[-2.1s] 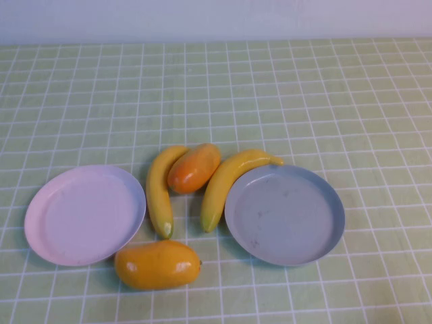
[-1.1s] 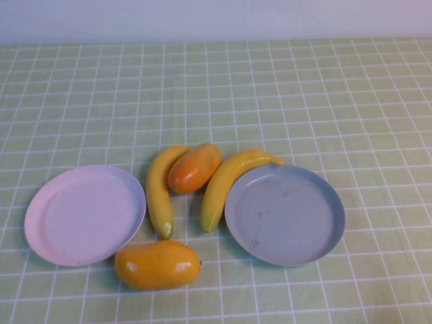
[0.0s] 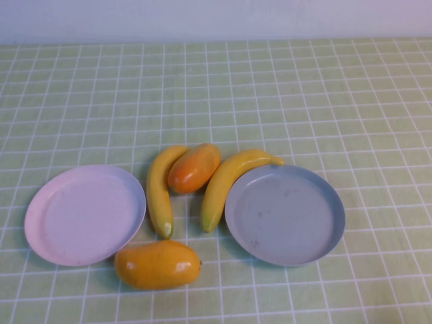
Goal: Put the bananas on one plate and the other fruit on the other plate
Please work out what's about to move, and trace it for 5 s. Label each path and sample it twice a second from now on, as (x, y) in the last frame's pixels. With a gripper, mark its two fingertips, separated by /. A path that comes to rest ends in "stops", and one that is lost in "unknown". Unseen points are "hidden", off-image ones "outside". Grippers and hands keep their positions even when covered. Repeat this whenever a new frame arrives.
yellow-orange mango: (158, 265) (158, 265) (158, 265) (158, 265) (158, 265) (159, 271) (125, 242) (74, 213) (72, 223) (80, 226) (81, 227)
robot's left gripper: outside outside (55, 239)/(55, 239) (144, 258)/(145, 263) (157, 242)/(160, 287) (159, 253)/(161, 290) (131, 202)/(150, 233) (52, 206)/(82, 219) (46, 186)/(86, 202) (134, 133)/(163, 159) (179, 134)/(209, 154)

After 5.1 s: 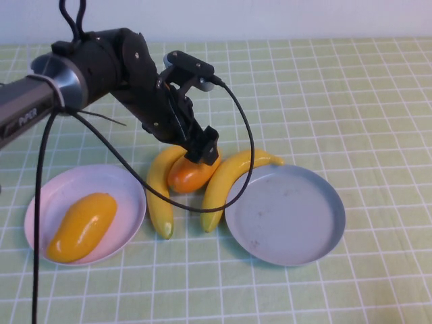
yellow-orange mango: (82, 227) (82, 227) (82, 227) (82, 227) (86, 229) (90, 232) stops
red-orange mango: (194, 168) (192, 166) (151, 99) (84, 137) (55, 196) (58, 205) (66, 205) stops
robot's left gripper: (180, 138)/(210, 158) (176, 162)/(199, 177) (156, 89)/(181, 110) (43, 141)/(78, 156) (28, 200)/(63, 210) (28, 191)/(71, 199) (37, 149)/(39, 149) outside outside outside outside

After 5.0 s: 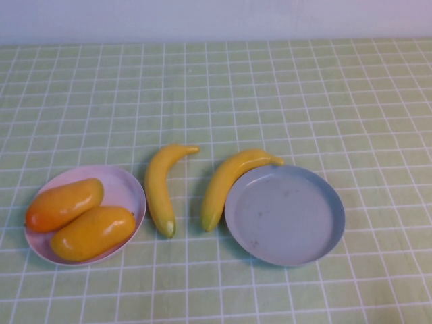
yellow banana: (161, 186) (161, 186) (161, 186) (161, 186) (161, 186) (161, 186) (161, 186) (161, 186) (163, 186) (167, 185) (218, 196)
robot's right gripper: outside outside outside outside outside (398, 229)/(398, 229) (233, 177)/(244, 175) (147, 168)/(169, 166) (150, 181)/(175, 178) (147, 179)/(174, 176) (156, 180)/(174, 177)

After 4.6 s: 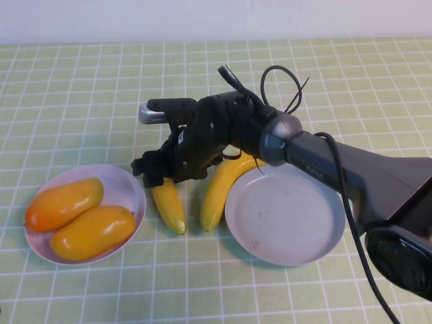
yellow banana: (167, 185) (230, 199) (293, 213) (322, 218) (310, 215) (306, 216) (305, 216) (305, 216) (305, 216) (305, 216) (311, 219)
robot's right gripper: (149, 181)/(174, 178) (156, 166)/(175, 162) (262, 182)/(283, 178) (302, 221)/(323, 218) (285, 217)/(308, 215) (277, 195)/(312, 192) (250, 160)/(284, 156) (192, 174)/(223, 167) (182, 175)/(212, 171) (194, 172)/(224, 170) (204, 179)/(228, 178)

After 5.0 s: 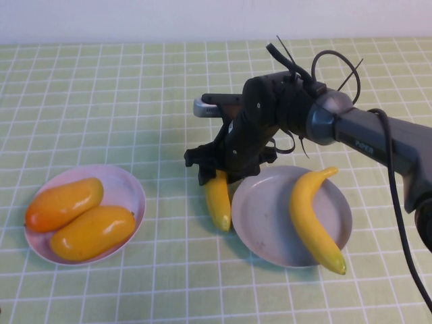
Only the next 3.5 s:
yellow banana: (311, 219) (323, 218) stops
yellow banana: (222, 179) (227, 134) (259, 177) (279, 203) stops
grey-blue plate: (292, 216) (304, 213) stops
robot's right gripper: (204, 179)/(228, 178) (209, 136)/(229, 134) (263, 186)/(284, 186) (257, 188)/(287, 189) (268, 164)/(269, 163) (379, 240)/(379, 240) (421, 259)/(421, 259) outside

